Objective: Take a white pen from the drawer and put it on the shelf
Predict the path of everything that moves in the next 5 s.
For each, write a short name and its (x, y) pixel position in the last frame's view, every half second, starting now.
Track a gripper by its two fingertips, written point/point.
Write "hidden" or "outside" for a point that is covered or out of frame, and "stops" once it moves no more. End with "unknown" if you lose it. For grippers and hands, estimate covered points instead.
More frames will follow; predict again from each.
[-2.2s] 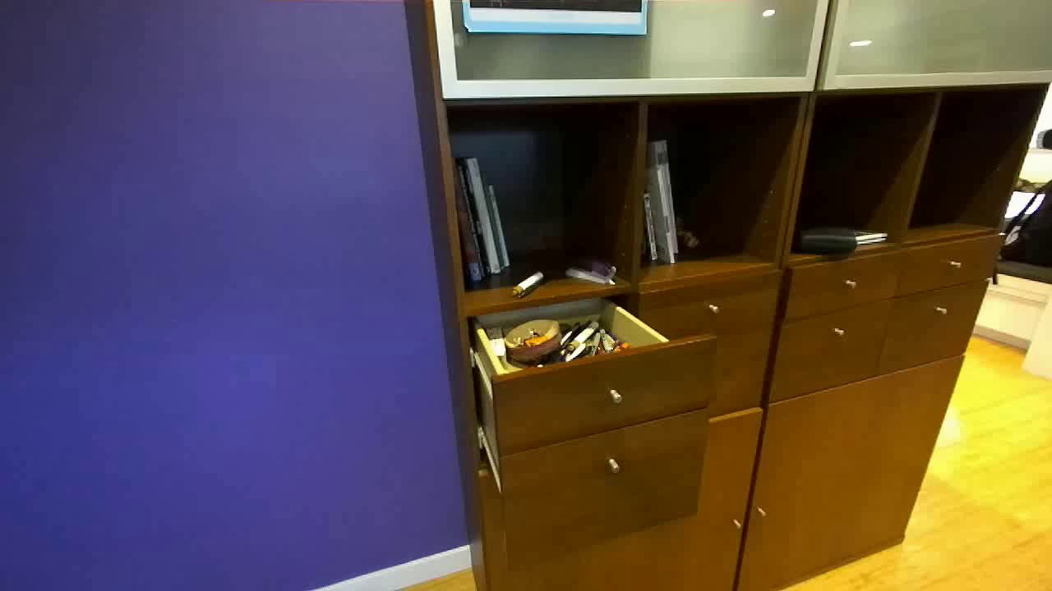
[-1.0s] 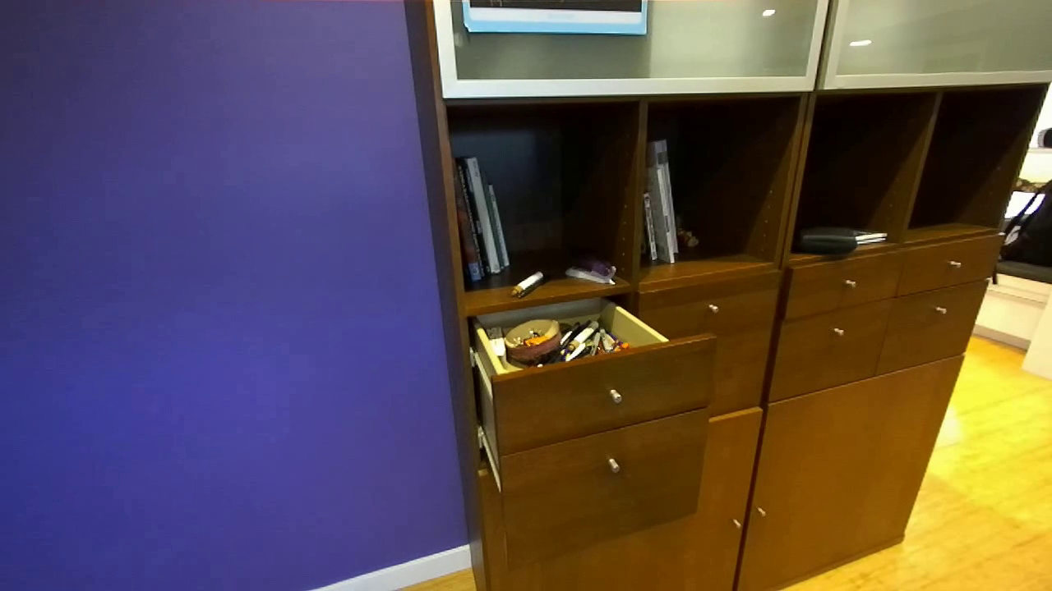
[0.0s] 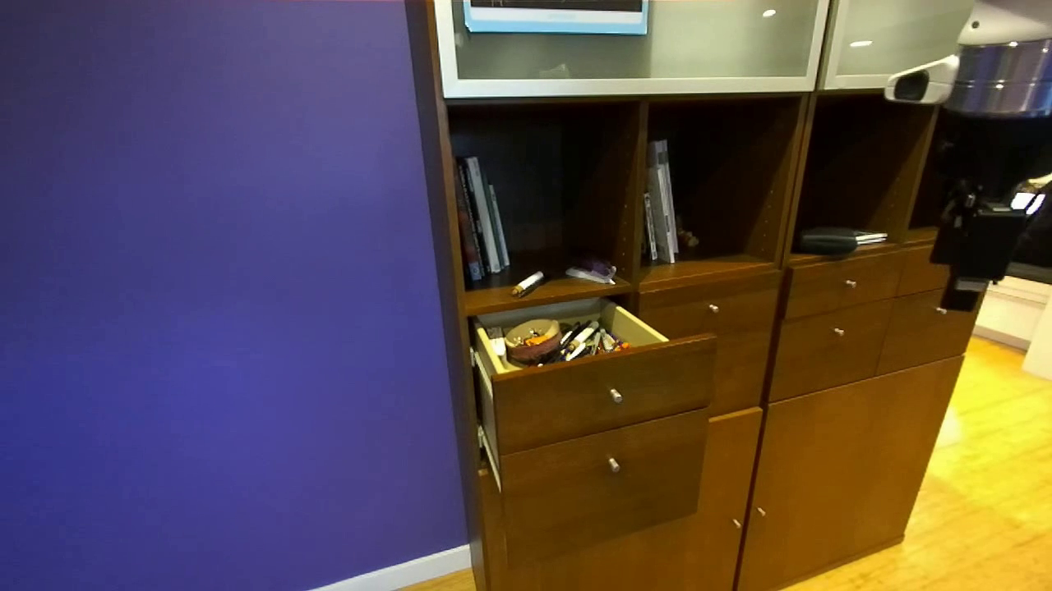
gripper: (943, 261)/(952, 303) (806, 249)/(786, 275) (702, 267)/(655, 277) (679, 274)/(628, 278) (676, 280)/(623, 282) (640, 308)/(588, 298) (616, 321)/(576, 307) (608, 325)/(589, 317) (603, 331)/(586, 324) (596, 329)/(581, 324) (593, 334)/(576, 328)

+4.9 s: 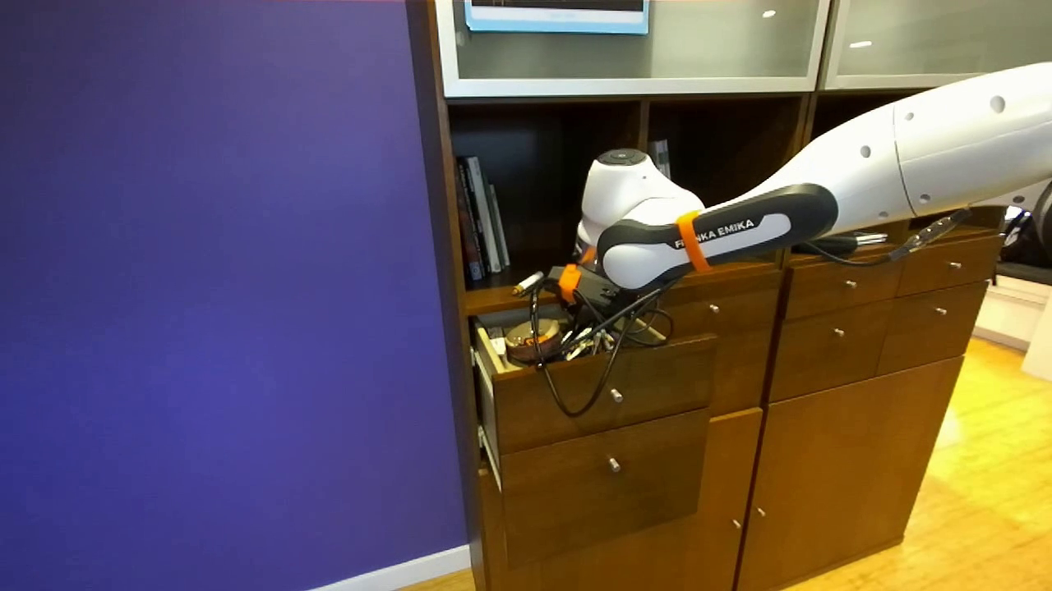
white marker pen: (584, 335) (583, 336) (582, 336) (581, 335) (581, 328) (583, 318) (582, 305) (577, 295) (568, 286) (561, 281) (554, 282)
gripper: (593, 332)/(577, 326) (596, 342)/(576, 335) (594, 346)/(576, 340) (589, 346)/(580, 343) (593, 332)/(584, 330) (599, 335)/(589, 334) (596, 316)/(585, 316) (577, 298)/(566, 297) (569, 295)/(559, 294) (564, 294)/(555, 291) (555, 293)/(546, 289)

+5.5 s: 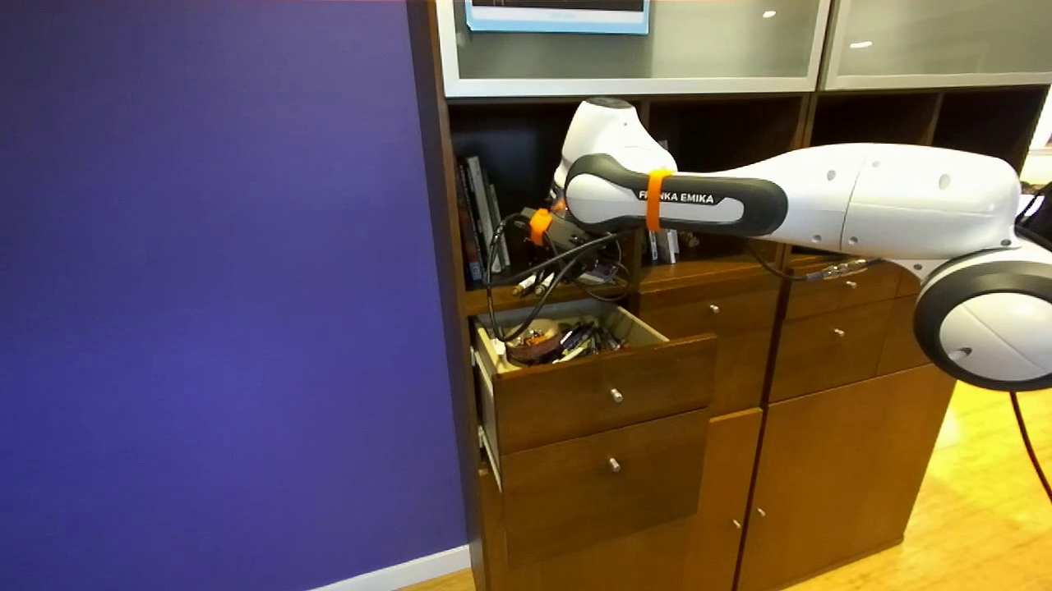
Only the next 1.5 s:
gripper: (550, 290)/(540, 284) (559, 287)/(526, 271) (613, 268)/(563, 263) (658, 232)/(608, 240)

